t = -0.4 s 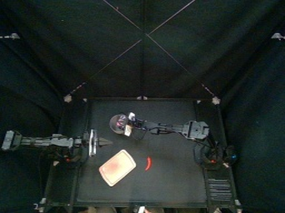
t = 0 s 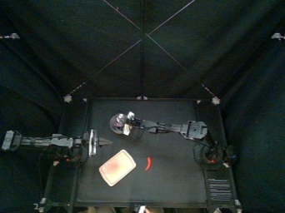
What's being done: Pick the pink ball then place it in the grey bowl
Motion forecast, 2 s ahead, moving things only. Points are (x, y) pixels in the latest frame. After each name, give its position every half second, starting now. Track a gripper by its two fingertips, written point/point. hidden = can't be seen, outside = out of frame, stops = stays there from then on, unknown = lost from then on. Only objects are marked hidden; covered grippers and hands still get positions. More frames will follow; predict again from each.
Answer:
right gripper: (118, 119)/(116, 128) (132, 121)/(130, 129) (145, 133)/(144, 142) (160, 137)/(160, 147) (167, 137)/(167, 147)

